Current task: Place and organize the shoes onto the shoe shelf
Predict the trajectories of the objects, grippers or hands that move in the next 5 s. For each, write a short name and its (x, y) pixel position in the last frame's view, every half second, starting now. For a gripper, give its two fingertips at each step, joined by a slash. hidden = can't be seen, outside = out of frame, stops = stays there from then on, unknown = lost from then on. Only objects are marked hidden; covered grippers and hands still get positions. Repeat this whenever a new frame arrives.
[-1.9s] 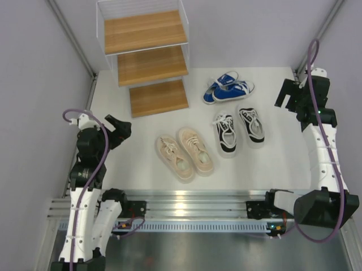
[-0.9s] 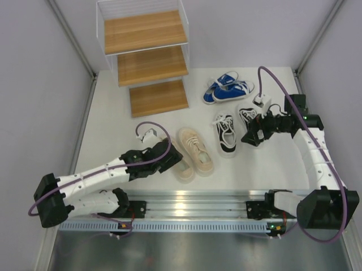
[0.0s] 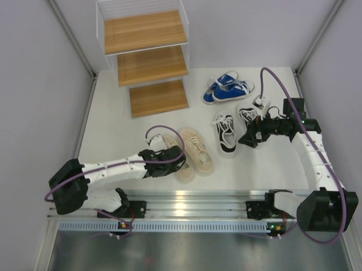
three-tier wooden shoe shelf: (148, 59) (148, 59) (148, 59) (148, 59) (146, 54) (145, 54) stops
beige sneaker: (177, 158) (157, 138) (152, 131) (154, 107) (154, 100) (154, 100) (153, 101) (153, 101) (151, 95) (149, 93) (149, 93)
robot's left gripper: (172, 166)/(172, 166) (149, 148)/(150, 148) (143, 137)/(143, 137) (147, 113)/(147, 113) (147, 104)/(147, 104) (144, 105)/(150, 103) (143, 106)/(150, 104) (157, 128)/(157, 128) (155, 114)/(156, 114) (148, 114)/(152, 112) (139, 113)/(149, 109)
robot's right gripper: (238, 141)/(249, 130) (238, 141)/(249, 129) (238, 141)/(248, 129) (238, 141)/(248, 129) (239, 140)/(249, 127) (240, 141)/(250, 127) (240, 141)/(250, 127) (240, 142)/(250, 128) (241, 142)/(250, 128) (242, 143)/(251, 128) (235, 154)/(241, 137)

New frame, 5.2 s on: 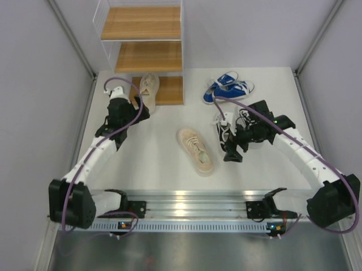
beige sneaker: (196, 151) (196, 151) (196, 151) (184, 136) (172, 114) (170, 106) (172, 108) (173, 108) (173, 108) (173, 108) (172, 103)
robot's left gripper: (130, 116)/(147, 109) (131, 143)/(144, 134) (131, 151)/(143, 141) (130, 153)/(141, 143) (127, 156)/(139, 145) (127, 157)/(139, 146) (126, 156)/(138, 145) stops
robot's right gripper: (224, 159)/(227, 141) (205, 155)/(211, 138) (202, 148)/(202, 148) (185, 130)/(185, 130) (176, 111)/(176, 111) (176, 104)/(176, 103) (165, 103)/(179, 97) (182, 128)/(178, 111) (180, 134)/(174, 120) (177, 128)/(176, 122) (169, 113)/(169, 111)

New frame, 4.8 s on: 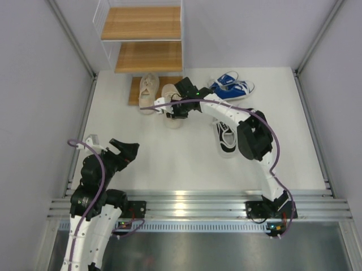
beige sneaker: (171, 106) (173, 98) (172, 97) (170, 95) (167, 94) stops
robot's left gripper: (125, 154)/(137, 144) (125, 154)/(137, 144) (125, 154)/(137, 144) (124, 154)/(137, 144) (125, 154)/(137, 144) (125, 153)/(137, 143) (136, 153)/(148, 142) (168, 143)/(179, 137) (214, 138)/(225, 134) (218, 140)/(227, 140) (218, 139)/(218, 139)
robot's right gripper: (173, 119)/(172, 116) (168, 110)/(168, 108) (166, 108)/(165, 107) (163, 107)/(163, 106) (163, 104)/(162, 101) (167, 114)/(164, 101) (184, 123)/(181, 104) (238, 134)/(246, 124) (247, 131)/(259, 125) stops

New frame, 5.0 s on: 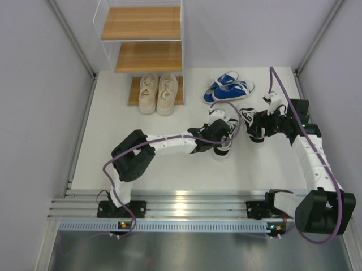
black and white sneaker: (226, 136) (197, 125) (164, 100) (143, 76) (142, 66) (144, 59) (144, 57) stops
robot's left gripper: (216, 139)/(216, 139) (183, 127)/(183, 127) (140, 106)/(141, 106) (132, 83)/(133, 83) (132, 67)/(132, 67) (131, 62)/(131, 62) (128, 57)/(135, 52) (127, 59)/(139, 53) (135, 79)/(138, 78) (142, 84)/(142, 84) (145, 80)/(145, 80)

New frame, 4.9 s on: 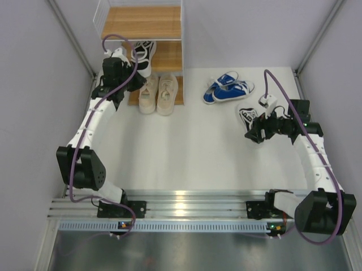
black and white sneaker: (251, 125) (251, 125) (251, 125) (250, 127) (240, 136) (219, 142) (206, 141) (198, 141) (196, 142) (188, 128) (175, 97)
robot's left gripper: (145, 80)/(145, 80) (145, 80)/(152, 77) (134, 98)/(149, 96) (141, 125)/(152, 119) (182, 144)/(192, 139) (205, 137)/(213, 134) (192, 135)/(195, 132) (182, 135)/(185, 133) (183, 136)/(186, 133) (153, 121)/(167, 116) (111, 131)/(129, 123)
robot's right gripper: (245, 135)/(255, 126) (247, 133)/(258, 124) (255, 133)/(268, 127) (259, 129)/(261, 129) (254, 136)/(254, 136) (230, 141)/(231, 140) (228, 148)/(231, 134) (224, 165)/(216, 151) (216, 162)/(213, 157) (209, 148)/(209, 147) (182, 110)/(182, 109)

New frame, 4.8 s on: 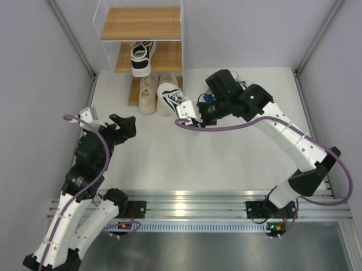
black and white sneaker: (178, 107) (169, 77) (168, 61) (166, 55) stops
robot's left gripper: (116, 124)/(134, 117) (109, 138)/(126, 130) (110, 140)/(126, 132) (111, 141)/(127, 132) (111, 141)/(127, 132) (111, 141)/(127, 132) (116, 139)/(132, 130) (147, 128)/(160, 123) (198, 104)/(214, 107) (211, 86)/(227, 90) (215, 91)/(221, 93)
robot's right gripper: (190, 125)/(190, 124) (168, 92)/(168, 91) (165, 81)/(165, 80) (161, 71)/(161, 70) (160, 67)/(161, 60) (163, 74)/(165, 55) (187, 70)/(189, 64) (239, 102)/(244, 96) (256, 133)/(263, 129) (257, 136)/(265, 132) (258, 141)/(266, 136)

